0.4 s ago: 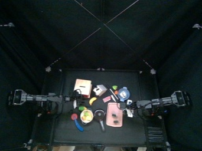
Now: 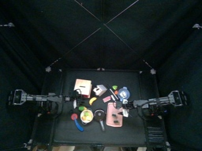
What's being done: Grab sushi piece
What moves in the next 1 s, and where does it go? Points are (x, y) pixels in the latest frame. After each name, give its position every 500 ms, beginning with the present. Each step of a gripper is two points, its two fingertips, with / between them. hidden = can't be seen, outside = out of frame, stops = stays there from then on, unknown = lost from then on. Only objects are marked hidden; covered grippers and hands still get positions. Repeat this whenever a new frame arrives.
robot's right gripper: (118, 114)/(118, 107) (115, 119)/(115, 112) (114, 120)/(114, 113)

